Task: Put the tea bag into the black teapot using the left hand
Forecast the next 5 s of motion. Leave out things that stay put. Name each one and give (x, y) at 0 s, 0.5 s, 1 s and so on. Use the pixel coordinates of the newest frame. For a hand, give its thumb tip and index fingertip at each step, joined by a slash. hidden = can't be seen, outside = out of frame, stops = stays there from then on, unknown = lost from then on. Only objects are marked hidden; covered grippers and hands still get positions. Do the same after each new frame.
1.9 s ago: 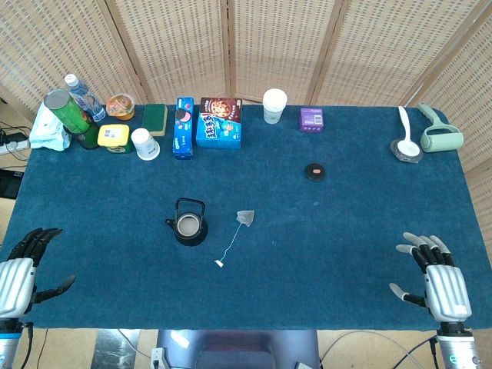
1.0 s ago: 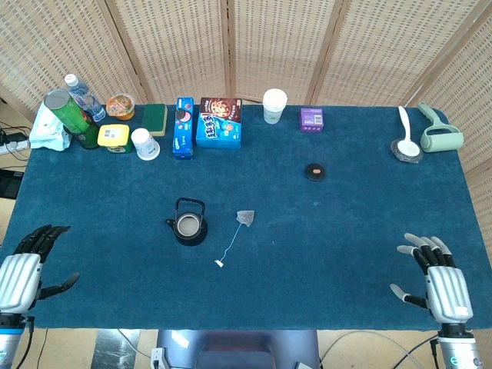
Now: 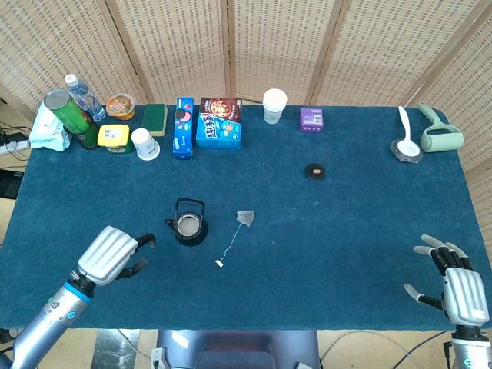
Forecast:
left robot hand: (147, 261)/(154, 244) (169, 264)/(175, 252) (191, 264)/(196, 256) (205, 267)/(211, 257) (213, 268)/(220, 257) (216, 268)/(223, 257) (218, 266)/(223, 259) (220, 265)/(223, 260) (222, 265)/(223, 261) (223, 265)/(224, 261) (221, 255)/(223, 250)
right robot hand: (404, 284)/(414, 248) (406, 284)/(415, 248) (411, 284)/(422, 248) (418, 284)/(429, 249) (422, 284)/(434, 250) (426, 285)/(439, 250) (429, 286)/(443, 251) stops

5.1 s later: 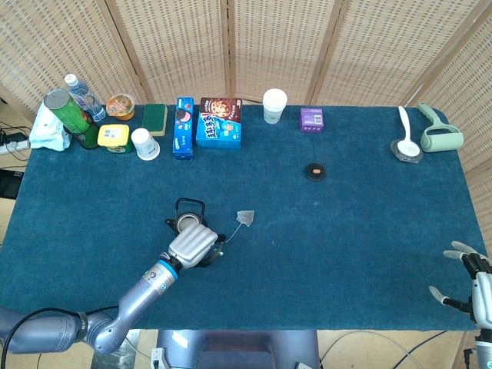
tea bag with string: (245, 218) (238, 216) (218, 233) (207, 211) (182, 218) (189, 224) (185, 223) (187, 227) stops
left robot hand: (221, 253)/(223, 247) (226, 224)/(226, 218) (214, 212)/(214, 206) (191, 206)/(192, 199) (178, 204)/(178, 198) (168, 211)/(168, 204) (165, 221)/(165, 215) (158, 240)/(159, 234) (140, 253)/(141, 243) (130, 266)/(137, 229) (97, 272)/(95, 229)
right robot hand: (429, 287)/(444, 253) (429, 290)/(443, 255) (433, 290)/(448, 257) (432, 290)/(446, 256) (429, 288)/(444, 254) (428, 288)/(442, 254) (428, 288)/(442, 255) (429, 290)/(443, 256) (427, 288)/(440, 254) (426, 288)/(439, 254) (413, 285)/(421, 250)

